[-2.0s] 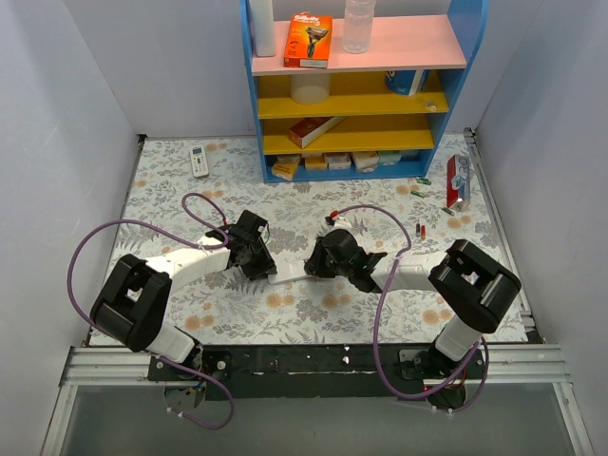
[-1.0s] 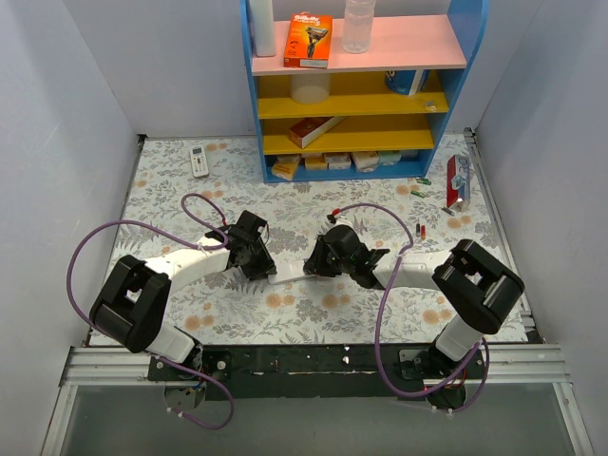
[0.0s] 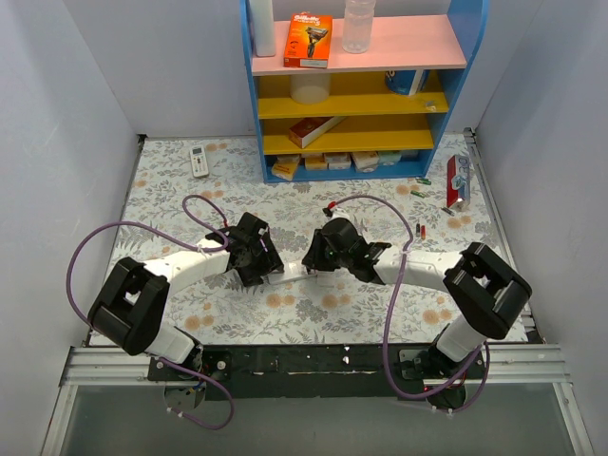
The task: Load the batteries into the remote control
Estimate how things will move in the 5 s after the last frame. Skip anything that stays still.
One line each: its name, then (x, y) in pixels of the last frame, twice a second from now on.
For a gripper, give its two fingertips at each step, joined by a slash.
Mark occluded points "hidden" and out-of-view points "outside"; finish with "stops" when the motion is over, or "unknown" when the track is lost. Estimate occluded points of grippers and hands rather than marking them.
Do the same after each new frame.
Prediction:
robot's right gripper: (304, 260)/(308, 260) (299, 246)/(303, 245) (305, 259)/(309, 258) (306, 259)/(309, 259) (306, 257)/(308, 257) (305, 258)/(307, 258) (308, 260)/(308, 260) stops

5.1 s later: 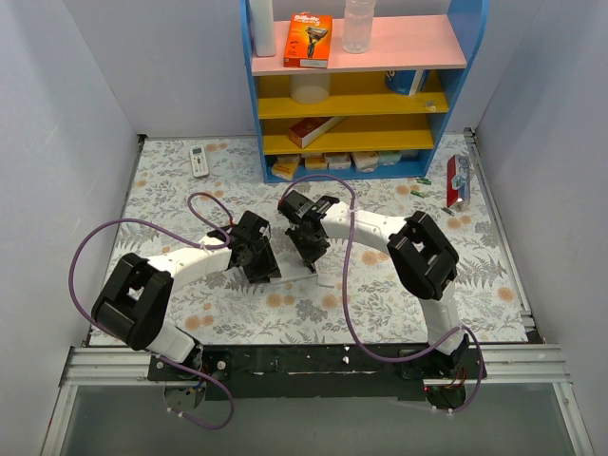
white remote control: (292, 272) (290, 271) (289, 271) (288, 272) (288, 273) (286, 269) (284, 264) (294, 259) (304, 257) (294, 263) (280, 269)
black battery: (311, 267) (308, 268) (306, 269) (306, 270) (307, 271) (305, 268) (302, 266) hidden hidden (342, 268) (342, 268)
robot's left gripper: (269, 280)/(280, 275) (263, 281)/(280, 273) (255, 281)/(282, 267) (253, 279)/(281, 264) (251, 278)/(279, 263) (248, 271)/(274, 252) (267, 259)/(288, 245) (290, 248)/(295, 246) (307, 247)/(313, 247) (295, 255)/(301, 254) (276, 259)/(281, 255)
robot's right gripper: (307, 264)/(311, 263) (310, 262)/(313, 261) (317, 271)/(320, 270) (309, 261)/(319, 260) (312, 268)/(315, 268) (314, 268)/(314, 268) (307, 265)/(307, 265) (305, 257)/(310, 258) (327, 253)/(337, 254) (335, 262)/(343, 262) (343, 260)/(351, 260)

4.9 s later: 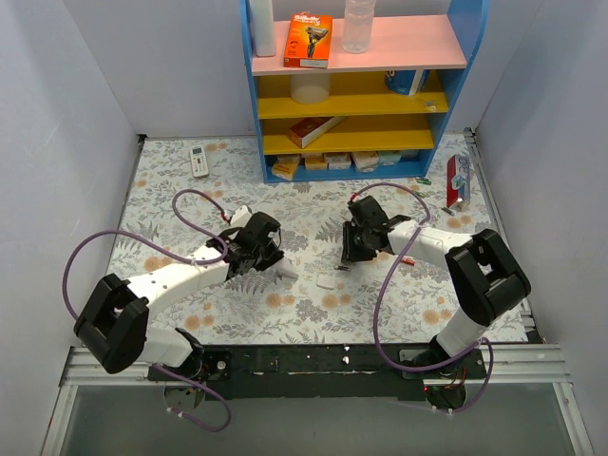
white remote control: (279, 268) (286, 278) stops
black battery: (342, 268) (344, 270) (343, 269) (344, 269) (344, 270) (337, 272) (310, 261) (304, 266) (303, 269) (303, 271) (304, 274)
robot's left gripper: (275, 259)/(280, 255) (265, 283)/(285, 268) (244, 297)/(272, 278) (240, 297)/(269, 279) (239, 297)/(268, 279) (243, 293)/(272, 279) (252, 290)/(275, 280) (259, 287)/(276, 280) stops
robot's right gripper: (343, 260)/(351, 260) (346, 263)/(353, 261) (340, 264)/(346, 258) (331, 272)/(335, 265) (336, 270)/(338, 266) (331, 269)/(332, 268) (301, 244)/(302, 244) (305, 261)/(305, 261) (298, 259)/(299, 259) (303, 262)/(304, 262) (300, 267)/(301, 267)

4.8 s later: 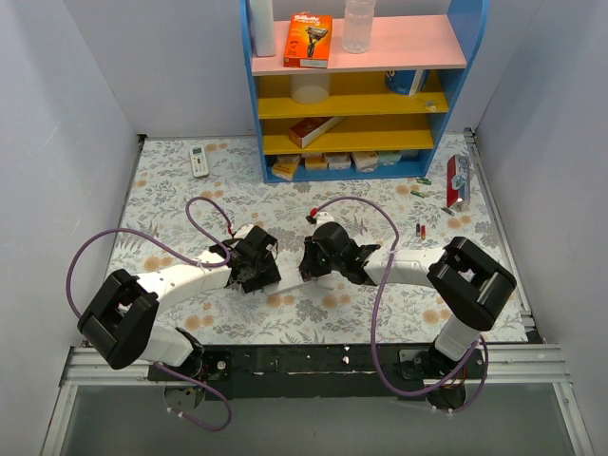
robot's left gripper: (261, 286)/(276, 280) (261, 286)/(276, 280) (261, 286)/(277, 280) (261, 285)/(277, 280) (261, 285)/(277, 280) (261, 286)/(277, 280) (260, 284)/(276, 279) (256, 270)/(276, 264) (255, 275)/(284, 263) (258, 281)/(285, 270) (259, 286)/(282, 278)
robot's right gripper: (301, 266)/(302, 266) (300, 267)/(301, 267) (298, 268)/(303, 267) (298, 268)/(304, 267) (300, 266)/(308, 265) (299, 251)/(310, 240) (310, 246)/(315, 232) (307, 265)/(308, 253) (307, 271)/(307, 263) (305, 273)/(305, 266) (301, 270)/(302, 265)

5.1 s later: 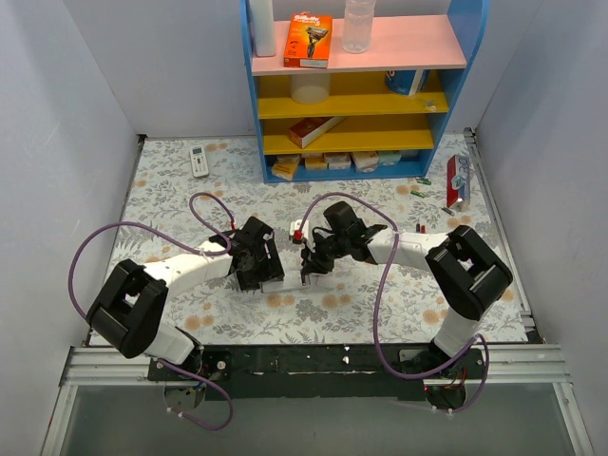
black battery: (418, 230) (418, 230) (418, 230) (418, 230) (418, 230) (418, 230) (418, 230) (418, 230) (418, 230) (388, 233) (333, 264)
robot's left gripper: (260, 286)/(282, 278) (261, 286)/(282, 278) (263, 286)/(280, 279) (264, 285)/(279, 279) (264, 285)/(278, 279) (259, 284)/(287, 273) (246, 258)/(278, 246) (243, 259)/(275, 248) (243, 261)/(275, 251) (246, 266)/(279, 256) (245, 277)/(276, 266)
robot's right gripper: (301, 270)/(302, 266) (301, 272)/(301, 268) (302, 273)/(302, 270) (303, 279)/(303, 278) (303, 281)/(303, 280) (334, 219)/(355, 208) (411, 224)/(424, 227) (417, 231)/(421, 232) (418, 232)/(419, 232) (396, 232)/(396, 232) (328, 268)/(328, 268)

